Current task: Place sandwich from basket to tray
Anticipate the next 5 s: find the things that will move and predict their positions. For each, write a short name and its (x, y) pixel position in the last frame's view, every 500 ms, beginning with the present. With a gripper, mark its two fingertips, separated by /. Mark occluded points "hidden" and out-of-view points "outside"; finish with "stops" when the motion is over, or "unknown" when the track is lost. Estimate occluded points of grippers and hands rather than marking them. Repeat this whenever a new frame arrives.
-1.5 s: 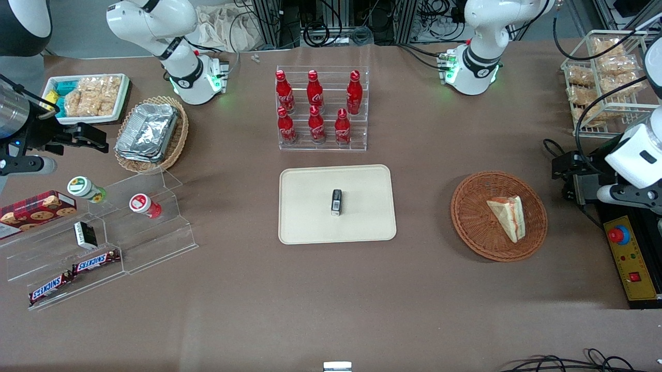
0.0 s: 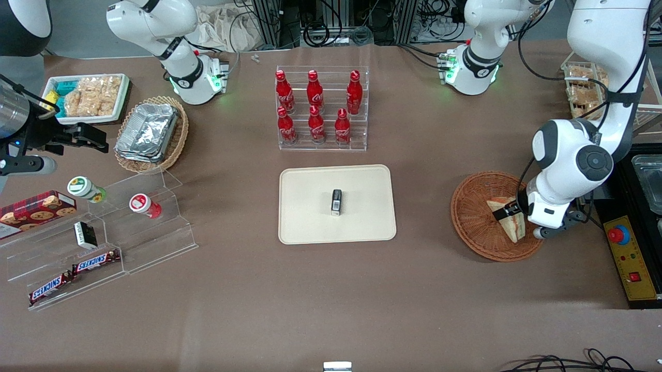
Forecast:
wrapped triangular sandwich: (508, 217) (508, 218) (502, 210) (496, 201) hidden hidden hidden hidden (378, 209) stops
right gripper: (495, 215)/(525, 210) (498, 217)/(518, 212) (495, 204)/(516, 200) (493, 191)/(514, 188) (424, 194)/(448, 195) (359, 200)/(385, 204) (357, 202)/(385, 206) (365, 203)/(398, 206) (411, 196)/(449, 198) (481, 187)/(523, 189) (522, 184)/(565, 186)

